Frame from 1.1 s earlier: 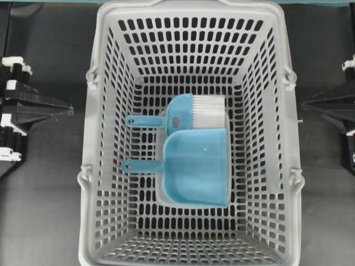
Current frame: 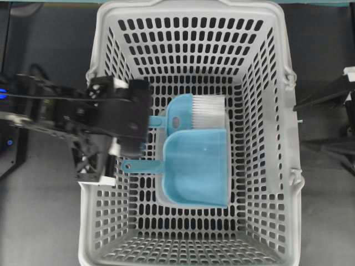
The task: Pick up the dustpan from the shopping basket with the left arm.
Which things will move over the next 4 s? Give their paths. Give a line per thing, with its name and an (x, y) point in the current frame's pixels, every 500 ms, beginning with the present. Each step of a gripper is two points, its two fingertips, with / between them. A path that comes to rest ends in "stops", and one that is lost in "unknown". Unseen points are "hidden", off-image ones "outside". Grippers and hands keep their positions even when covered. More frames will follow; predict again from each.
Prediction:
blue dustpan: (189, 167) (189, 167) (189, 167) (190, 167) (192, 167) (194, 142) stops
robot's left gripper: (140, 143)/(140, 150) (148, 137)/(145, 178) (155, 149)/(151, 187) (154, 162)/(153, 177) (158, 154)/(157, 171) (155, 131)/(154, 151) (157, 128)/(156, 147) stops
robot's right gripper: (312, 153)/(305, 108) (316, 156)/(307, 109) (316, 156)/(308, 109) (316, 156)/(307, 110) (316, 157)/(308, 110) (319, 157)/(310, 111) stops

